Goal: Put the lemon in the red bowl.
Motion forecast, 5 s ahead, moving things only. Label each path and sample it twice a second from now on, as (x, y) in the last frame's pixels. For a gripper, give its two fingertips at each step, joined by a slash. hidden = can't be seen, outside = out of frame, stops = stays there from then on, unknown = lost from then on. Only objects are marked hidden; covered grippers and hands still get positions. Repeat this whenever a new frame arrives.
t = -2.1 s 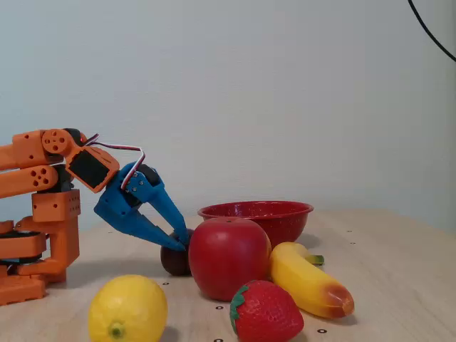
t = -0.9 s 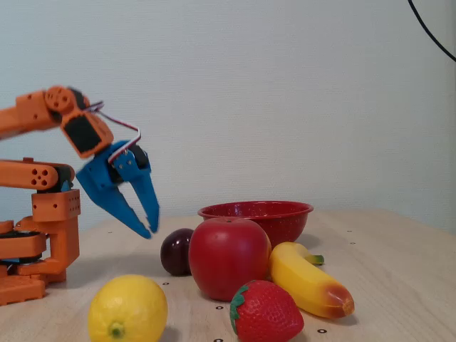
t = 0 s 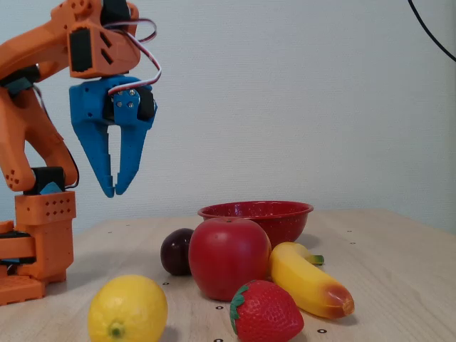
yellow lemon: (128, 314) (128, 314) (128, 314) (128, 314) (128, 314) (128, 314) (128, 314) (128, 314) (123, 314) (117, 316) (106, 314)
blue gripper: (111, 197)/(118, 194) (85, 214)/(98, 213) (73, 251)/(143, 225) (60, 288)/(188, 237) (55, 317)/(207, 257) (58, 335)/(211, 276) (63, 341)/(213, 290) (68, 341)/(215, 298) (69, 341)/(203, 313) (69, 341)/(187, 329) (69, 341)/(169, 337)

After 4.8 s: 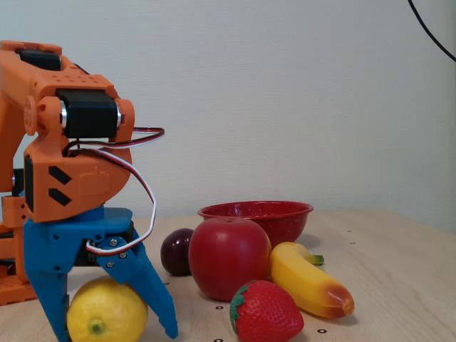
yellow lemon: (108, 315) (103, 313) (105, 311) (126, 214) (185, 153) (226, 130) (244, 175) (256, 222) (257, 227) (256, 228) (240, 228)
blue gripper: (69, 341)/(174, 337) (68, 341)/(162, 336) (68, 333)/(155, 327) (91, 234)/(174, 234) (162, 176)/(225, 160) (214, 154)/(255, 126) (230, 186)/(260, 151) (231, 215)/(255, 187) (233, 193)/(241, 186) (228, 165)/(234, 158) (207, 199)/(211, 191)

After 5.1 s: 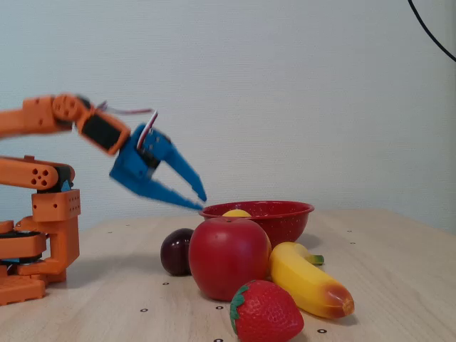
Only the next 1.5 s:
blue gripper: (202, 209)/(205, 200) (200, 227)/(204, 219) (189, 243)/(193, 237) (185, 249)/(188, 244)

